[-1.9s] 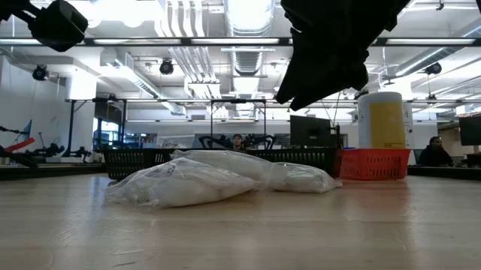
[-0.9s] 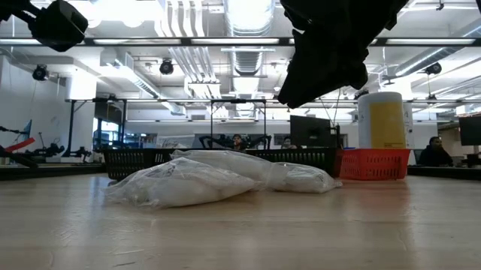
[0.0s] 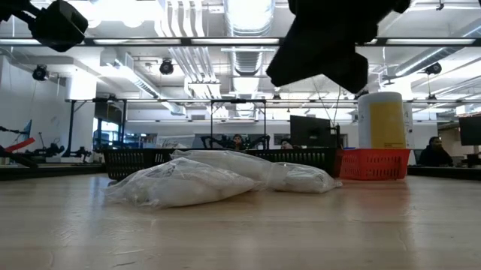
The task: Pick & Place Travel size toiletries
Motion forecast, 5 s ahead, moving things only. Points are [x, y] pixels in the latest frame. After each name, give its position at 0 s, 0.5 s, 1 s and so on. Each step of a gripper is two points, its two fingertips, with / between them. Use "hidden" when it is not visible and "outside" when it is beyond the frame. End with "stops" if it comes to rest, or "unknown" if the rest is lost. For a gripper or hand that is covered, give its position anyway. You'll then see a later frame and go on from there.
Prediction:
robot's right gripper: [270, 79]/[273, 85] [280, 81]/[283, 90] [290, 137]/[296, 145] [286, 142]/[289, 147] [283, 143]/[285, 145] [283, 143]/[285, 146] [288, 150]/[289, 152] [281, 143]/[283, 145] [284, 159]/[284, 159] [280, 155]/[280, 155] [269, 137]/[269, 137]

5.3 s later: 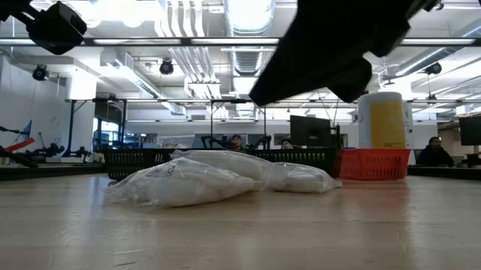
clear bag of white toiletries: [224, 168] [224, 168] [224, 168] [224, 168] [224, 168] [223, 168] [223, 169] [216, 173] [200, 154] [224, 134] [241, 113]
robot's left gripper: [80, 36]/outside [80, 37]/outside [80, 36]/outside [80, 37]/outside [80, 38]/[26, 1] [79, 44]/[25, 9] stops
robot's right gripper: [254, 104]/[254, 104] [246, 100]/[246, 100] [248, 91]/[255, 105] [250, 117]/[257, 117] [284, 172]/[287, 154] [273, 164]/[282, 140] [263, 176]/[274, 151] [262, 184]/[267, 171] [247, 159]/[247, 159] [234, 72]/[234, 72] [238, 75]/[238, 74]

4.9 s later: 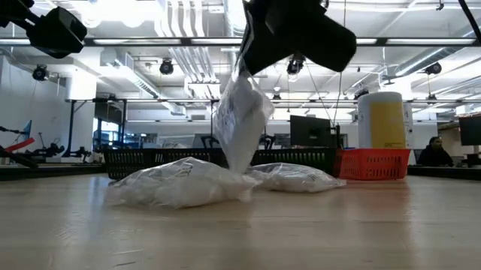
clear bag of white toiletries: [243, 118] [235, 96] [217, 82] [212, 72] [214, 70] [208, 67] [202, 63] [196, 60] [193, 61] [191, 69] [189, 73]
robot's left gripper: [79, 44]/[25, 9] [79, 44]/[25, 9] [79, 44]/[25, 9] [79, 44]/[25, 9] [79, 44]/[25, 9] [79, 44]/[25, 9] [79, 44]/[25, 9] [79, 44]/[25, 9] [79, 44]/[25, 9] [79, 44]/[25, 9] [81, 37]/outside
robot's right gripper: [239, 79]/[239, 79] [236, 55]/[236, 55] [234, 40]/[234, 40] [219, 29]/[219, 29] [222, 25]/[222, 24] [208, 18]/[208, 18] [206, 18]/[206, 18] [199, 11]/[199, 11] [199, 10]/[199, 10] [187, 15]/[187, 15] [195, 23]/[194, 23]

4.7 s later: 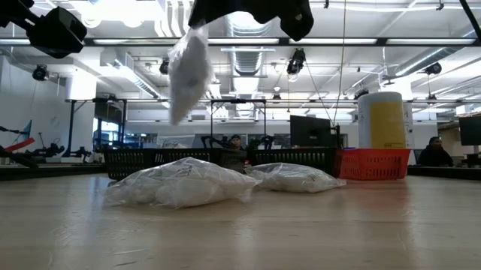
robot's left gripper: [79, 44]/[25, 9] [80, 16]/outside [114, 16]/outside [156, 27]/outside [181, 35]/[141, 4] [195, 53]/[155, 25] [189, 48]/[147, 15] [198, 51]/[160, 20] [202, 69]/[163, 44] [210, 60]/[173, 33] [204, 66]/[179, 48]
robot's right gripper: [195, 23]/[195, 23] [193, 23]/[193, 23] [193, 23]/[193, 23] [191, 27]/[191, 27] [189, 19]/[189, 19] [191, 12]/[191, 12] stops

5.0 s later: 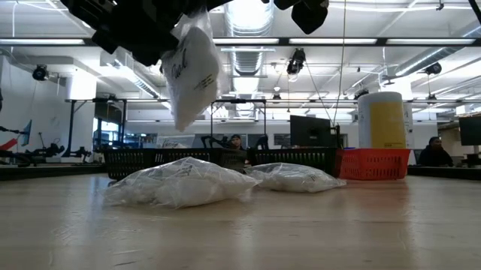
clear bag of white toiletries: [192, 70] [194, 70] [195, 68] [194, 63] [196, 68] [193, 78] [178, 65] [171, 93] [166, 115] [163, 129] [165, 131]
robot's left gripper: [204, 66]/[179, 48] [189, 57]/[188, 56] [190, 58]/[189, 58] [190, 58]/[190, 58] [190, 64]/[190, 64] [188, 65]/[188, 65] [171, 48]/[171, 47] [166, 74]/[166, 74] [160, 105]/[160, 105] [158, 122]/[158, 122] [160, 123]/[160, 123]
robot's right gripper: [192, 13]/[192, 12] [192, 13]/[192, 13] [192, 10]/[192, 10] [186, 2]/[186, 2] outside outside outside outside [230, 4]/outside [229, 2]/outside [231, 4]/outside

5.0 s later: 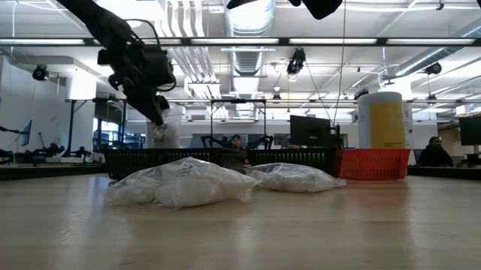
clear bag of white toiletries: [165, 131] [162, 141] [162, 146] stops
robot's left gripper: [160, 123]/[160, 123] [156, 129]/[156, 129] [158, 138]/[156, 136] [158, 120]/[156, 117] [145, 78]/[141, 69] [128, 70]/[113, 58] [106, 108]/[85, 98] [103, 125]/[80, 117] [115, 116]/[89, 106] [106, 123]/[78, 113] [99, 121]/[68, 110]

